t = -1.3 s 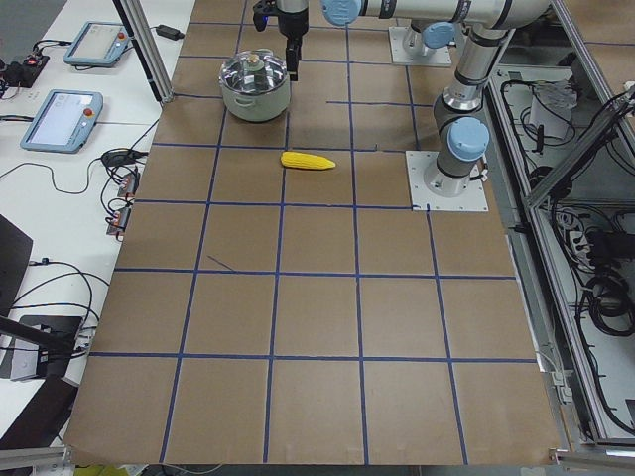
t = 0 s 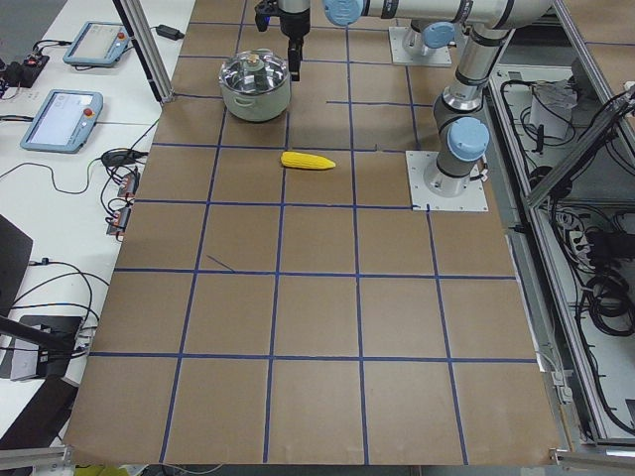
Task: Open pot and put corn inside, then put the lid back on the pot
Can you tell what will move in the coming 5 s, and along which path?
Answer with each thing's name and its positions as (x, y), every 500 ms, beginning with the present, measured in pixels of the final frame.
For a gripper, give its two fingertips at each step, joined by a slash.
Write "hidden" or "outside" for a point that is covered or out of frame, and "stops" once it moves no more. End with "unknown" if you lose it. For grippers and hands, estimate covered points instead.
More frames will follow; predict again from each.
robot's right gripper: outside outside outside (275, 26)/(275, 11) (263, 51)/(264, 37) (260, 63)/(261, 49) (259, 69)/(260, 55) (257, 71)/(258, 57) (256, 70)/(256, 60) stops

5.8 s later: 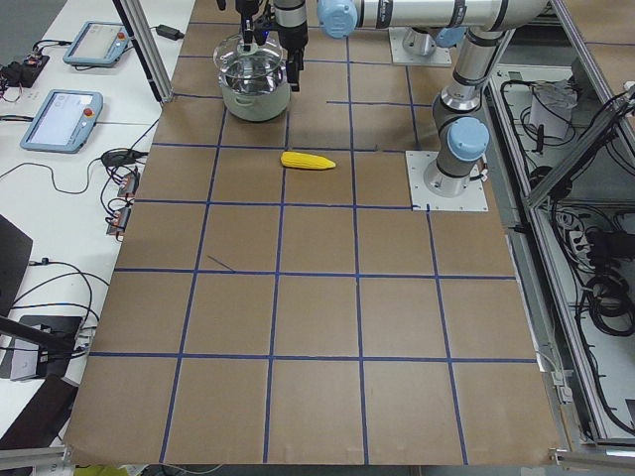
glass pot lid: (248, 57) (245, 28) (243, 7) hidden hidden hidden hidden hidden hidden hidden hidden
yellow corn cob: (307, 161) (307, 161) (307, 161) (306, 159) (297, 146) (286, 124) (272, 85) (262, 62) (255, 66) (255, 79) (255, 82)
robot's left gripper: (296, 91)/(300, 71) (289, 135)/(295, 115) (295, 161)/(301, 142) (296, 169)/(301, 151) (292, 163)/(294, 154) (272, 126)/(273, 120) (257, 75)/(258, 69) (252, 66)/(253, 60) (247, 71)/(248, 65) (244, 75)/(248, 58) (243, 78)/(249, 59)
robot's right gripper: (250, 54)/(249, 45) (246, 26)/(245, 17) outside outside outside outside outside outside outside outside outside

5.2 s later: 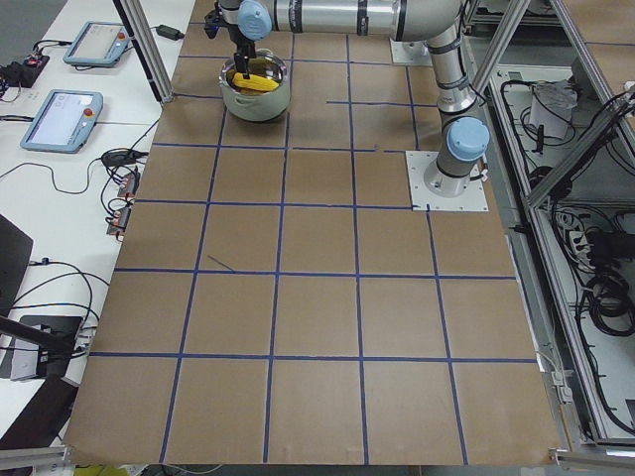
robot's left gripper: (248, 79)/(254, 59) (280, 73)/(284, 54) (294, 77)/(296, 57) (295, 79)/(296, 59) stops
robot's right gripper: outside (245, 30)/(246, 22) (245, 50)/(246, 41) (248, 59)/(250, 50) (250, 63)/(251, 55) (252, 67)/(253, 58) stops

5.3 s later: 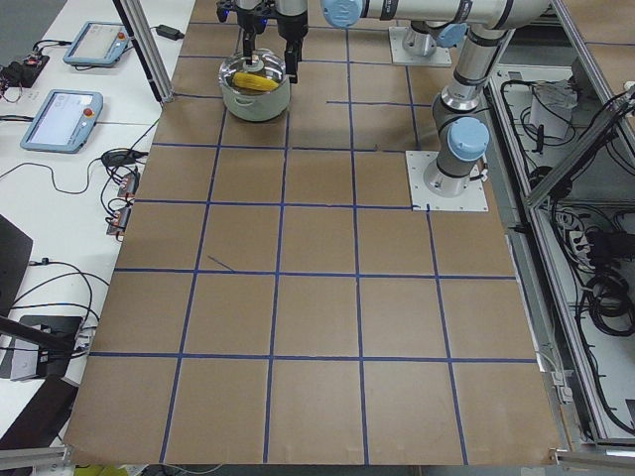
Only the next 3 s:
robot's right gripper: (252, 67)/(255, 53) (248, 36)/(249, 22) outside outside outside stops

